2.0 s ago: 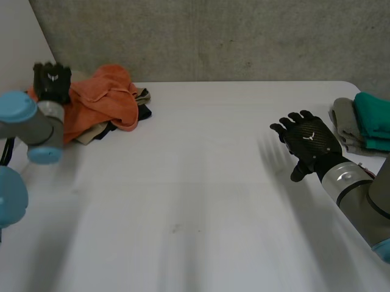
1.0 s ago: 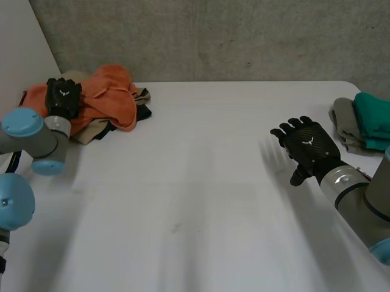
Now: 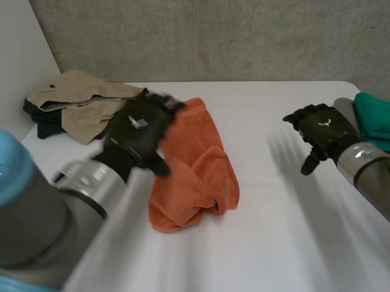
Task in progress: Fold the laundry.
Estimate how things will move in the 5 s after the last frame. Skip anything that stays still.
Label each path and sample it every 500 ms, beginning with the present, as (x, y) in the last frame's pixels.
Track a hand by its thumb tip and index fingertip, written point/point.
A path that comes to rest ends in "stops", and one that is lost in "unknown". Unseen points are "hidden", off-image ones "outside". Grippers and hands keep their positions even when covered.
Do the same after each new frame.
orange towel: (191, 167) (191, 167) (200, 94) (213, 137) (194, 189) (193, 185) (199, 149) (214, 149) (225, 148) (224, 145) (223, 142)
left robot hand: (166, 173)/(184, 106) (160, 193)/(178, 142) outside (141, 97)/(148, 73) (132, 180)/(156, 117) (156, 157)/(179, 116) (158, 117)/(166, 100) (138, 164)/(151, 130) (121, 197)/(138, 151) (118, 170)/(132, 136) (115, 143)/(126, 121)
right robot hand: (305, 172)/(285, 119) (244, 175)/(227, 130) (247, 71)/(244, 46) (247, 76)/(239, 55) (224, 161)/(202, 109) (283, 190)/(269, 145) (283, 135)/(277, 118) (275, 167)/(263, 148) (269, 192)/(254, 169) (275, 187)/(261, 150) (281, 182)/(269, 132)

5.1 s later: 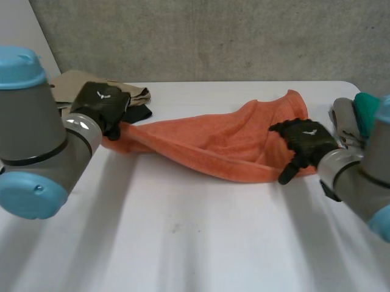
orange towel: (222, 141) (202, 119) (186, 101) (219, 141) (204, 50) (215, 106) (215, 168) (214, 174) (215, 169) (216, 165) (216, 163)
left robot hand: (115, 137)/(124, 117) (135, 70)/(139, 50) outside (73, 119)/(74, 102) outside (96, 127)/(101, 109) (69, 196)/(88, 167) (74, 194)/(95, 156) (88, 171)/(108, 125) (103, 148)/(121, 94) (108, 151)/(126, 97)
right robot hand: (282, 181)/(271, 128) (248, 176)/(246, 125) (292, 140)/(292, 115) (364, 114)/(351, 93) outside (317, 144)/(307, 129) (351, 196)/(326, 174) (362, 192)/(337, 162) (366, 170)/(346, 132) (369, 148)/(355, 103) (350, 155)/(338, 108)

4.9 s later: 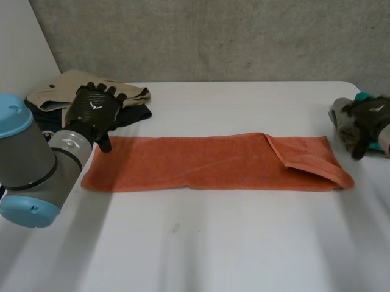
orange towel: (216, 164) (216, 162) (217, 162) (218, 163) (211, 159) (197, 170) (203, 171) (220, 177) (210, 180) (200, 182) (192, 181)
left robot hand: (107, 150)/(124, 96) (113, 156)/(132, 102) (112, 159)/(130, 106) (116, 163)/(136, 109) (108, 157)/(128, 99) (122, 154)/(141, 95) (162, 177)/(178, 125) (112, 184)/(123, 133) (140, 200)/(148, 148) (167, 217)/(173, 164) (168, 198)/(175, 141)
right robot hand: (356, 157)/(343, 109) (322, 147)/(320, 103) (331, 169)/(317, 126) (340, 182)/(325, 159) (227, 150)/(213, 130) (181, 180)/(168, 157) (257, 199)/(241, 159) (283, 192)/(270, 167) (261, 196)/(246, 163) (239, 200)/(223, 159) (235, 200)/(214, 153)

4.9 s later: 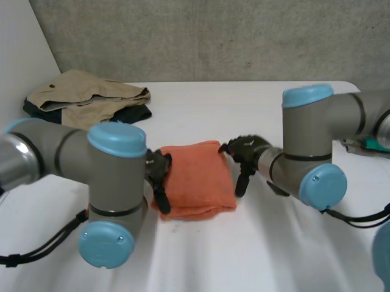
orange towel: (193, 181) (190, 181) (192, 178) (257, 154) (321, 131) (373, 113) stops
khaki shorts: (87, 102) (87, 102) (87, 102) (87, 102) (87, 102) (87, 102) (87, 102) (87, 102) (86, 102) (102, 89) (154, 147)
left robot hand: (166, 212)/(169, 158) (175, 143)/(201, 75) (199, 153)/(240, 83) (203, 147)/(245, 74) (206, 140)/(250, 65) (199, 133)/(241, 59) (148, 126)/(176, 64) (97, 118)/(112, 69) (74, 122)/(79, 94) (103, 57)/(107, 33) (222, 172)/(244, 115)
right robot hand: (239, 195)/(220, 150) (219, 220)/(192, 165) (202, 207)/(182, 161) outside outside outside outside outside (290, 170)/(270, 119) (292, 171)/(272, 120) (317, 167)/(305, 114)

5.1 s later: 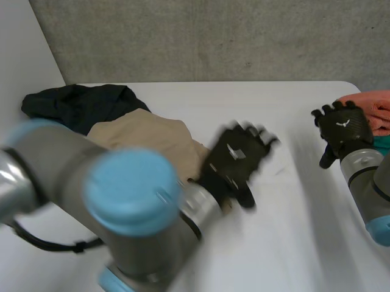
khaki shorts: (166, 163) (170, 154) (173, 118) (188, 73) (205, 157) (208, 174) (202, 118) (195, 25) (210, 121) (211, 149) (208, 161)
left robot hand: (250, 206)/(277, 141) (110, 121)/(121, 73) (89, 78)/(97, 54) (68, 36)/(70, 15) (121, 144)/(128, 101) (136, 148)/(136, 100) (142, 74)/(149, 58) (111, 20)/(115, 15) (104, 109)/(113, 91) (113, 144)/(123, 119) (127, 166)/(137, 136)
right robot hand: (324, 165)/(313, 113) (265, 174)/(254, 127) (251, 121)/(245, 95) (298, 29)/(295, 18) (275, 117)/(262, 77) (276, 132)/(269, 86) (278, 79)/(274, 64) (302, 22)/(300, 17) (308, 121)/(291, 102) (305, 156)/(283, 128) (300, 174)/(277, 140)

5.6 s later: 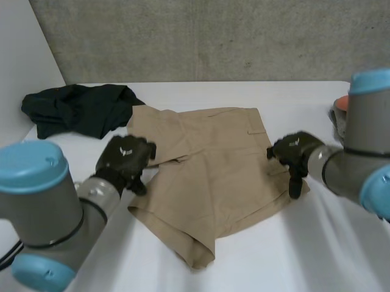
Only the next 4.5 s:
khaki shorts: (205, 175) (205, 175) (205, 175) (205, 175) (192, 172) (193, 172) (194, 173) (206, 182) (216, 189) (216, 188)
left robot hand: (143, 193)/(153, 155) (142, 204)/(154, 176) (118, 179)/(129, 142) (136, 204)/(149, 174) (111, 165)/(116, 145) (119, 195)/(128, 169) (127, 224)/(140, 194) (128, 252)/(147, 216) (132, 266)/(150, 230) (133, 260)/(148, 228)
right robot hand: (294, 196)/(269, 154) (295, 221)/(272, 180) (296, 220)/(273, 176) (297, 220)/(274, 177) (294, 222)/(271, 179) (296, 216)/(273, 179) (297, 211)/(275, 179) (307, 221)/(284, 191) (309, 227)/(288, 198) (308, 224)/(287, 195)

